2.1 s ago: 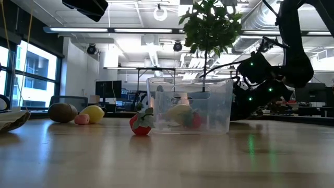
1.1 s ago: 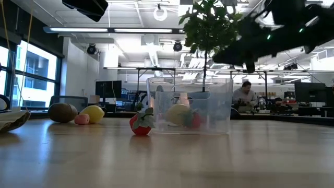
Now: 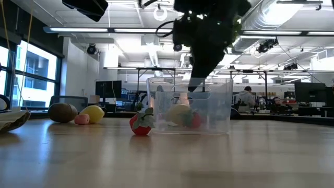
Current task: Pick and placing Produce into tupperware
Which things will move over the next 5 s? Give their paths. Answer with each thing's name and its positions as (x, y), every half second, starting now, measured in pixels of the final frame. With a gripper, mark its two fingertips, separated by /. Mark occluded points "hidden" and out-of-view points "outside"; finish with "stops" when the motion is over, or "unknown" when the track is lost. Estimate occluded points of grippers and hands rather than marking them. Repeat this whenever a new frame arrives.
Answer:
dark blueberry: (192, 88) (192, 96) (198, 108) (215, 124) stops
robot's right gripper: (191, 89)/(191, 90) (193, 104)/(192, 105) (192, 104)/(190, 105) (189, 82)/(188, 84) (207, 29)/(206, 31) (235, 46)/(235, 49) (247, 80)/(246, 82) (236, 98)/(237, 99) (222, 112)/(222, 111) (206, 125)/(206, 123) (202, 125)/(201, 123)

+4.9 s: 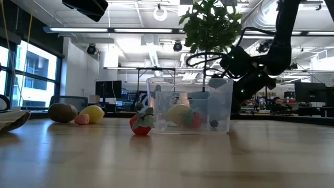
small red berry: (201, 119) (201, 119) (201, 118) (204, 104) (209, 81) (215, 58) (215, 37) (194, 67) (177, 91) (177, 93) (176, 110)
robot's right gripper: (203, 125)/(203, 124) (202, 126)/(201, 124) (202, 126)/(202, 125) (202, 125)/(202, 125) (210, 112)/(211, 111) (210, 59)/(212, 63) (212, 28)/(210, 35) (185, 67)/(185, 71) (166, 94)/(169, 97) (168, 97)/(173, 100) (167, 96)/(174, 101)

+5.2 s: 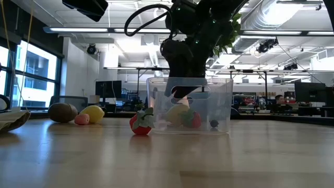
robot's right gripper: (167, 96)/(174, 101) (171, 76)/(175, 80) (198, 63)/(200, 64) (220, 91)/(223, 93) (222, 104)/(224, 105) (218, 116)/(217, 116) (211, 118)/(209, 116) (201, 118)/(199, 117) (195, 123)/(192, 122) stops

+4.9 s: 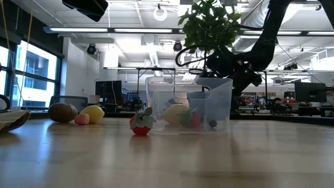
clear plastic container: (189, 105) (189, 105) (189, 105) (189, 105) (189, 105) (189, 105) (190, 105) (193, 106) (198, 106) (202, 106) (202, 106)
dark blueberry: (212, 124) (212, 124) (212, 124) (212, 124) (212, 124) (212, 124) (214, 124) (216, 124) (221, 124) (224, 124) (224, 124)
small red berry: hidden hidden hidden hidden hidden hidden hidden (175, 118) (179, 118) (183, 117) (184, 117)
dark blackberry: hidden (196, 109) (202, 95) (202, 56) (198, 71) (193, 101) hidden hidden hidden (212, 119) (213, 120)
yellow lemon: (177, 114) (177, 114) (177, 114) (177, 114) (177, 114) (177, 114) (177, 114) (179, 114) (185, 114) (191, 114) (195, 114)
red strawberry with green top: (191, 120) (191, 120) (191, 120) (191, 120) (191, 120) (191, 120) (193, 120) (195, 120) (201, 120) (206, 120) (206, 120)
robot's right gripper: (195, 123)/(193, 123) (196, 119)/(195, 118) (201, 100)/(201, 99) (202, 53)/(201, 56) (198, 58)/(196, 61) (195, 101)/(193, 101) (199, 113)/(196, 112) (200, 112)/(196, 112) (210, 112)/(204, 113) (218, 112)/(211, 113) (211, 84)/(204, 86)

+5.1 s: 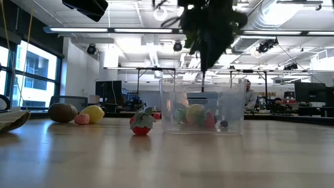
robot's left gripper: (102, 14)/(102, 14) (102, 14)/(102, 14) (103, 18)/(103, 18) outside outside outside outside (99, 46)/(63, 48) (124, 94)/(94, 102) (133, 109)/(108, 111) (134, 120)/(118, 121)
robot's right gripper: (209, 70)/(204, 73) (237, 39)/(234, 42) (253, 47)/(250, 50) (247, 52)/(246, 54) (253, 48)/(250, 51) (254, 48)/(251, 50) (256, 50)/(253, 53) (256, 51)/(253, 53) (259, 58)/(256, 60) (260, 62)/(257, 64) (260, 63)/(257, 65)

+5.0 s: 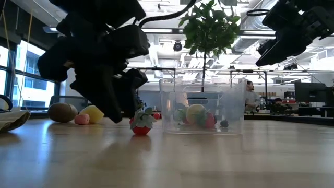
red strawberry with large leaves: (141, 123) (141, 123) (141, 123) (142, 123) (139, 117) (131, 105) hidden hidden hidden (187, 118) (186, 119)
robot's left gripper: (134, 120)/(118, 121) (141, 116)/(127, 116) (147, 127)/(133, 126) (148, 135)/(134, 135) (149, 134)/(141, 134) (139, 122)/(125, 117) outside (203, 24)/(198, 18) (194, 102)/(187, 101) (192, 112)/(186, 112) (194, 102)/(186, 100)

